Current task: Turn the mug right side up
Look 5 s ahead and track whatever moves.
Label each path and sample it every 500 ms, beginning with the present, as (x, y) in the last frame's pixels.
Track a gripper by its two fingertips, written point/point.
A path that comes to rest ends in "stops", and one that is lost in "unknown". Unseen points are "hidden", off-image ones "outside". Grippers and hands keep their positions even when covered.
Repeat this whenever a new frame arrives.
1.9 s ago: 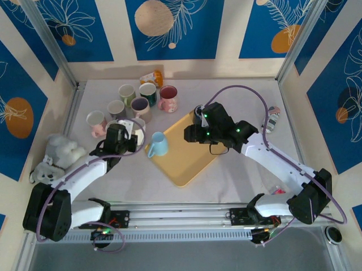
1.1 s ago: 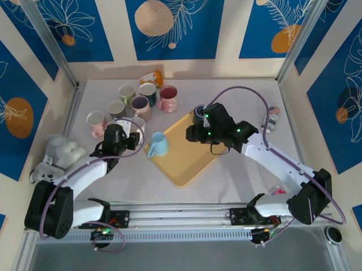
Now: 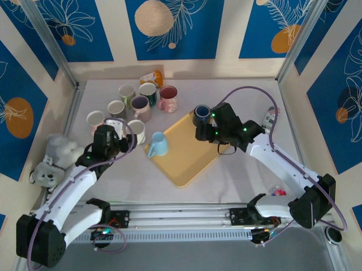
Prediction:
dark blue mug: (201, 116) (201, 116) (201, 116) (201, 116) (201, 116) (202, 116) (204, 116) (199, 103) (191, 93) (182, 88) (179, 88)
robot's left gripper: (121, 135)/(133, 135) (133, 135)/(143, 134) (142, 133)/(150, 130) (146, 131)/(153, 128) (146, 131)/(153, 127) (146, 131)/(152, 127) (145, 133)/(151, 128) (148, 128)/(151, 122) (157, 123)/(157, 116) (168, 117)/(165, 111) (173, 112)/(170, 108)
robot's right gripper: (199, 133)/(211, 135) (200, 128)/(211, 129) (198, 124)/(205, 125) (199, 123)/(205, 123) (199, 123)/(204, 123) (201, 123)/(203, 123) (203, 124)/(205, 125) (199, 113)/(201, 113) (191, 104)/(193, 104) (184, 100)/(185, 100) (181, 100)/(182, 101)

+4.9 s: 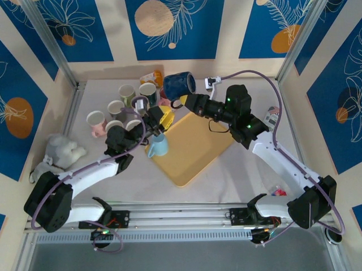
dark blue mug: (179, 87) (175, 90) (173, 92) (171, 97) (165, 107) (131, 121) (101, 133) (96, 146) hidden hidden (100, 151)
robot's left gripper: (173, 113)/(170, 109) (175, 111)/(172, 107) (173, 108)/(171, 106) (171, 108)/(171, 108) (161, 120)/(161, 120) (129, 135)/(131, 135) (100, 143)/(101, 143) (95, 153)/(96, 153) (100, 158)/(101, 158) (99, 159)/(104, 158) (93, 148)/(106, 143)
robot's right gripper: (181, 99)/(182, 100) (178, 102)/(179, 103) (176, 105)/(176, 106) (179, 107)/(186, 110) (193, 118)/(203, 119) (182, 125)/(193, 124) (177, 130)/(189, 129) (176, 129)/(188, 128) (177, 128)/(188, 127) (176, 128)/(188, 128) (173, 132)/(185, 132)

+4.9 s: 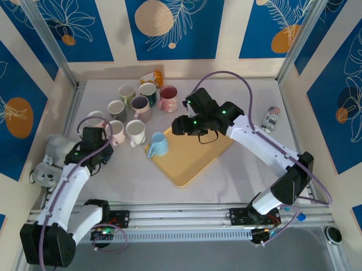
light blue mug: (158, 145) (158, 145) (158, 145) (167, 142) (184, 139) (187, 138) (187, 138) (192, 137) stops
robot's left gripper: (92, 152)/(105, 146) (114, 141)/(126, 138) (118, 140)/(128, 137) stops
robot's right gripper: (175, 130)/(187, 130) (159, 138)/(173, 138) (152, 140)/(166, 141) (158, 139)/(172, 138) (179, 136)/(194, 135) (179, 140)/(188, 143) (176, 137)/(186, 144) (185, 137)/(191, 141) (191, 137)/(197, 138) stops

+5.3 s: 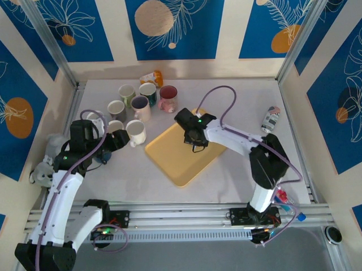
light blue mug: hidden (191, 128) (175, 118) (158, 109) (147, 104) (141, 102) (139, 101) (139, 100) (138, 100) (138, 101) (136, 120)
robot's left gripper: (119, 139)/(128, 135) (125, 140)/(131, 135) (133, 136)/(135, 128) (133, 128)/(132, 120) (133, 126)/(130, 118) (132, 122)/(128, 114) (134, 122)/(131, 114) (134, 116)/(131, 111) (134, 111)/(133, 109) (134, 112)/(133, 111) (127, 129)/(128, 129)
robot's right gripper: (195, 139)/(197, 139) (192, 134)/(194, 135) (178, 123)/(180, 124) (161, 116)/(162, 117) (147, 114)/(148, 115) (142, 112)/(143, 113) (142, 111)/(143, 112) (141, 108)/(142, 109) (140, 107)/(141, 108) (142, 112)/(148, 116) (169, 120)/(179, 120)

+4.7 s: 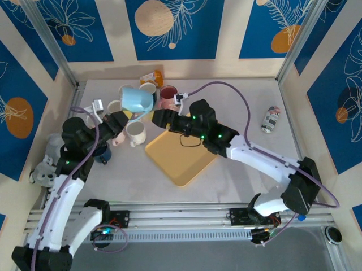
light blue mug: (137, 102) (135, 132) (129, 141) (120, 150) (121, 157) (126, 159) (128, 158) stops
robot's left gripper: (130, 114)/(131, 113) (127, 142)/(128, 142) (125, 154)/(127, 155) (115, 160)/(117, 160) (118, 164)/(120, 164) (123, 165)/(125, 165) (118, 163)/(129, 163) (115, 151)/(130, 151) (110, 132)/(133, 135) (99, 116)/(123, 119) (95, 117)/(117, 118)
robot's right gripper: (151, 115)/(158, 117) (181, 125)/(191, 125) (187, 128)/(197, 129) (190, 127)/(200, 128) (194, 128)/(204, 130) (195, 131)/(205, 132) (195, 131)/(205, 132) (198, 129)/(209, 131) (205, 126)/(217, 127) (210, 124)/(228, 123) (222, 123)/(241, 119)

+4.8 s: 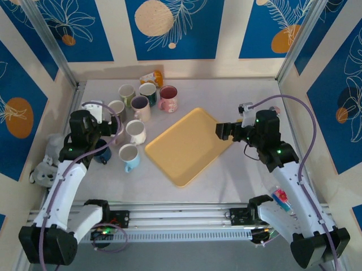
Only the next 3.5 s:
robot's left gripper: (92, 114)/(115, 116) (98, 115)/(119, 117) (103, 124)/(123, 126) (106, 123)/(125, 125) (107, 121)/(126, 123) (108, 119)/(127, 121) stops
robot's right gripper: (218, 124)/(237, 121) (225, 121)/(244, 118) (225, 128)/(243, 123) (226, 130)/(244, 126) (224, 129)/(242, 125) (225, 127)/(242, 124) stops

